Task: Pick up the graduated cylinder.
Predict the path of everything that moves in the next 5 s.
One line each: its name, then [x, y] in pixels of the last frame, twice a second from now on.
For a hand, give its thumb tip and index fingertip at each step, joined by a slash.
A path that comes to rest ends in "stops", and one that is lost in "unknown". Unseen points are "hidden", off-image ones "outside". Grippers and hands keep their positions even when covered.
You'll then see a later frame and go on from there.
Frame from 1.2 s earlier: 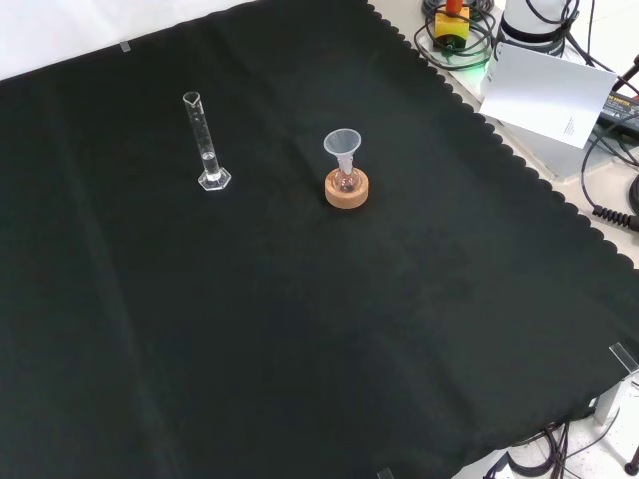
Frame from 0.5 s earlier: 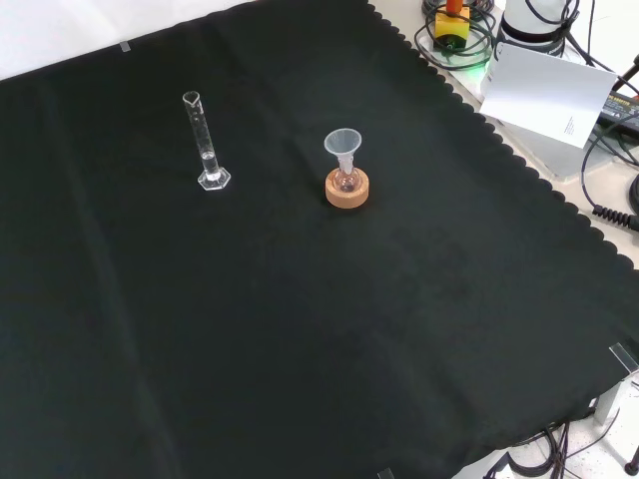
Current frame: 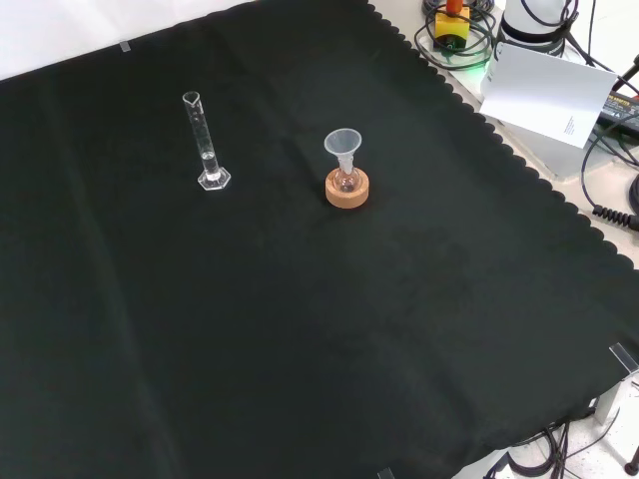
white and black robot hand: outside outside outside [235, 25]/[172, 7] [225, 41]/[162, 22] [224, 65]/[161, 49] [223, 90]/[161, 76] [225, 109]/[162, 97] [229, 120]/[166, 109] [229, 129]/[166, 122] [226, 136]/[167, 134]

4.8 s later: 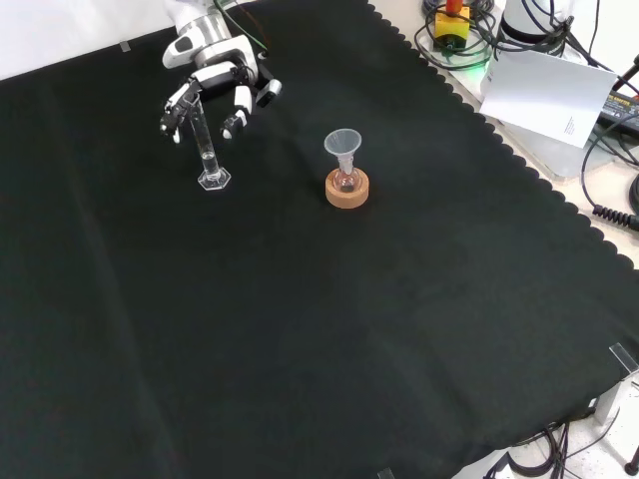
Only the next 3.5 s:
clear glass graduated cylinder: [204, 143] [204, 143] [204, 143] [204, 143] [204, 143] [203, 136] [202, 129] [202, 125]
white and black robot hand: [226, 135]/[165, 131] [227, 139]/[170, 138] [225, 138]/[171, 139] [223, 142]/[170, 144] [215, 144]/[174, 149] [212, 141]/[179, 146] [208, 138]/[185, 143] [207, 137]/[188, 142]

